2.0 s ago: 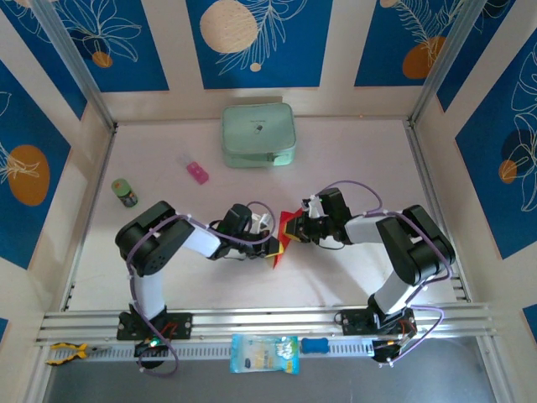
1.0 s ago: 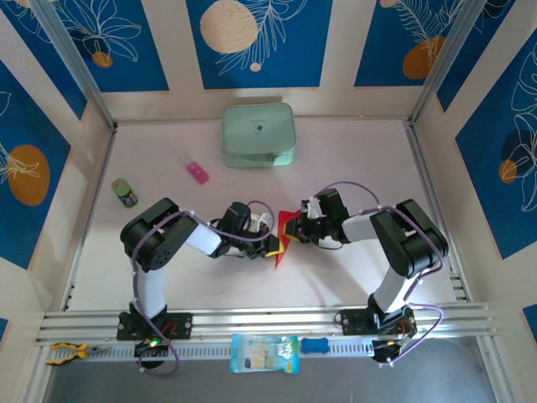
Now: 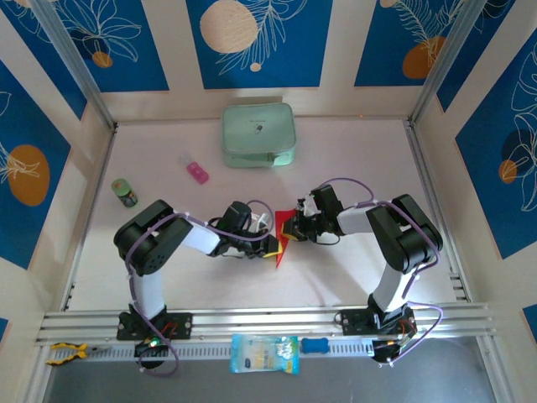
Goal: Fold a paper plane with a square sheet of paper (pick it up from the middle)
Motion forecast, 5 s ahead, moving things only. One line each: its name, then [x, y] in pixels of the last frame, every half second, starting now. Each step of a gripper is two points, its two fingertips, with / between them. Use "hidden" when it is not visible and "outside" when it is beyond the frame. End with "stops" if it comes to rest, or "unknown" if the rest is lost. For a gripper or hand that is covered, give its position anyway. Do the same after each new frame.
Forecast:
robot's left gripper: [280, 251]/[281, 251] [279, 254]/[282, 253] [278, 257]/[280, 256] [277, 260]/[278, 259] [276, 263]/[276, 263] [276, 265]/[276, 265] [276, 267]/[276, 267] [269, 273]/[270, 273] [288, 247]/[289, 247] [289, 250]/[290, 250] [284, 256]/[285, 256]

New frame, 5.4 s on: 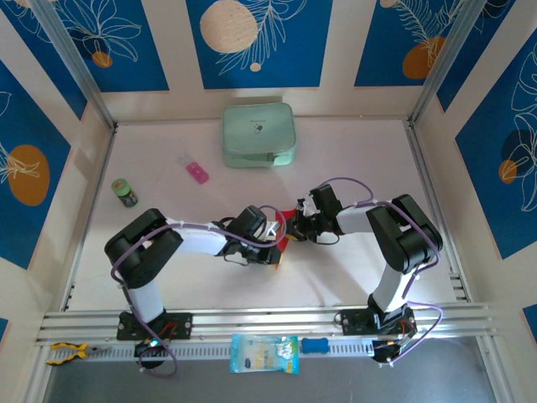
robot's left gripper: [280, 262]/[280, 262] [273, 271]/[274, 271] [275, 258]/[275, 258] [289, 243]/[289, 243] [282, 249]/[282, 249] [280, 253]/[281, 253] [280, 254]/[280, 254] [280, 254]/[280, 254] [280, 254]/[280, 254] [280, 254]/[280, 254] [274, 259]/[274, 259]
robot's right gripper: [283, 233]/[284, 234] [283, 233]/[284, 234] [283, 232]/[284, 234] [283, 232]/[284, 233] [283, 232]/[285, 233] [292, 219]/[295, 220] [283, 237]/[285, 238] [290, 228]/[292, 229] [299, 216]/[301, 218] [294, 214]/[297, 215] [293, 228]/[294, 228]

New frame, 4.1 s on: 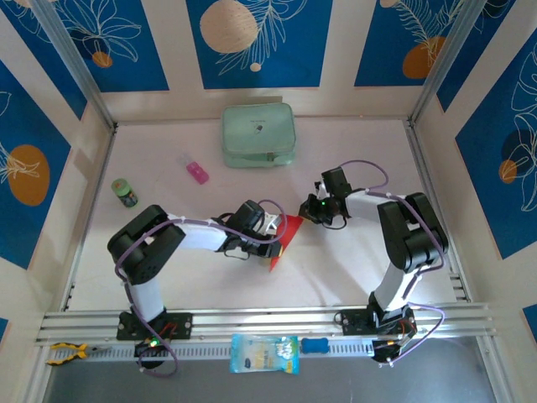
robot's left gripper: [280, 254]/[280, 254] [280, 254]/[280, 254] [275, 258]/[275, 258] [286, 248]/[287, 248] [280, 254]/[283, 254] [276, 259]/[279, 259] [271, 266]/[273, 267] [280, 251]/[281, 251] [284, 254]/[285, 254] [280, 258]/[282, 258] [280, 246]/[282, 246]
robot's right gripper: [301, 214]/[303, 216] [289, 219]/[291, 220] [294, 228]/[294, 228] stops

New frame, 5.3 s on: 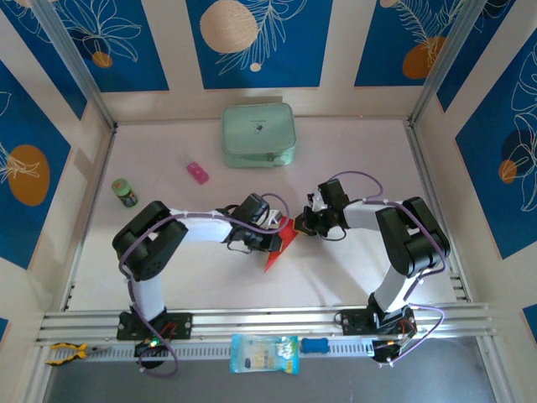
red paper plane: [283, 237] [283, 237] [284, 237] [284, 237] [280, 239] [279, 239] [279, 239] [279, 239] [279, 239] [279, 239] [273, 232]
robot's left gripper: [279, 249]/[280, 249] [280, 249]/[280, 249] [280, 249]/[280, 249] [280, 249]/[280, 249] [273, 249]/[277, 249] [260, 243]/[266, 243] [260, 249]/[267, 248] [263, 249]/[268, 249] [265, 251]/[270, 251] [268, 253]/[273, 252] [272, 253]/[272, 253]
robot's right gripper: [295, 228]/[296, 228] [286, 229]/[287, 230] [303, 216]/[304, 216] [305, 208]/[306, 209] [297, 232]/[298, 233] [294, 235]/[297, 237] [291, 242]/[294, 243] [289, 244]/[291, 245] stops

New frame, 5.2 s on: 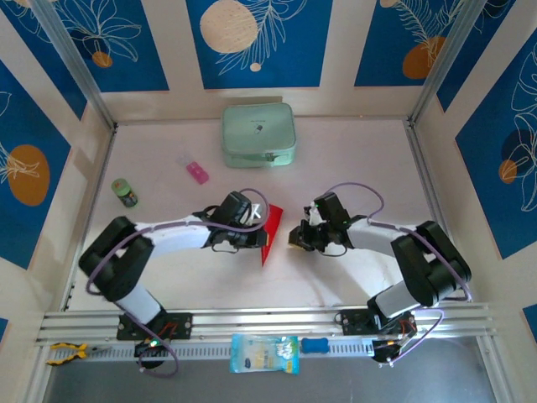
red paper plane: [268, 228] [246, 229] [238, 230] [240, 230] [240, 230] [241, 230] [244, 230] [247, 230] [250, 231] [248, 233] [246, 234]
robot's left gripper: [266, 243]/[267, 243] [234, 238]/[234, 238] [233, 242]/[234, 242] [234, 242]/[237, 242] [235, 243]/[239, 243] [235, 245]/[239, 245] [235, 246]/[241, 246] [240, 246]/[249, 246] [240, 247]/[251, 247] [239, 250]/[251, 248] [236, 237]/[252, 236]
robot's right gripper: [290, 242]/[292, 243] [284, 234]/[287, 235] [284, 235]/[286, 236] [284, 235]/[286, 236] [284, 235]/[286, 236] [284, 235]/[286, 236] [284, 235]/[286, 236] [287, 234]/[289, 235] [291, 235]/[293, 236] [292, 233]/[295, 234] [301, 225]/[305, 227]

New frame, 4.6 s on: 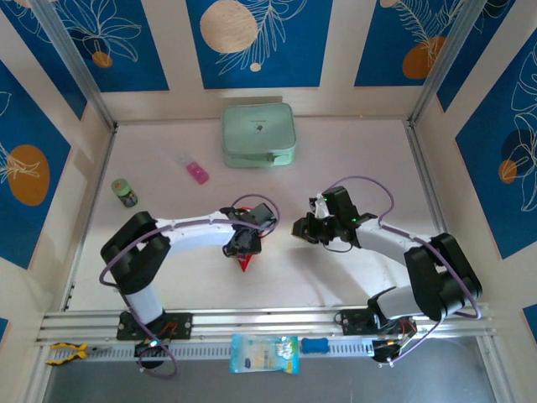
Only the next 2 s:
robot's left gripper: [238, 249]/[251, 248] [231, 233]/[249, 231] [167, 215]/[194, 209] [142, 207]/[170, 203] [153, 203]/[181, 202]
robot's right gripper: [293, 232]/[295, 233] [304, 217]/[311, 220] [337, 195]/[358, 196] [341, 197]/[360, 196] [340, 188]/[367, 187]

